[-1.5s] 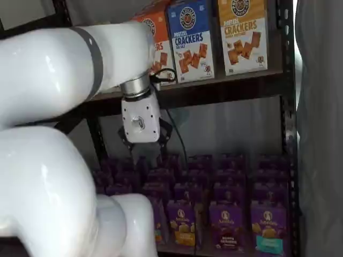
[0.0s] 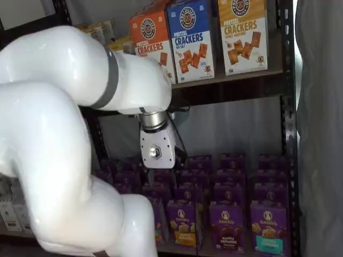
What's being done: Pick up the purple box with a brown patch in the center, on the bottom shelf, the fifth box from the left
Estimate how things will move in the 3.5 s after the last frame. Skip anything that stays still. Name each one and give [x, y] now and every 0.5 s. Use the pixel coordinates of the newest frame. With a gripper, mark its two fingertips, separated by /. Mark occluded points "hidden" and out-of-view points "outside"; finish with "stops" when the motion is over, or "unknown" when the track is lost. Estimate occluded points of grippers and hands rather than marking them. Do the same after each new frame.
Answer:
gripper: [153, 181]/[178, 182] [164, 195]/[188, 196] [174, 204]/[197, 204] [183, 207]/[205, 207] [187, 207]/[209, 207] [190, 205]/[211, 205] [194, 203]/[214, 203] [198, 201]/[219, 201]

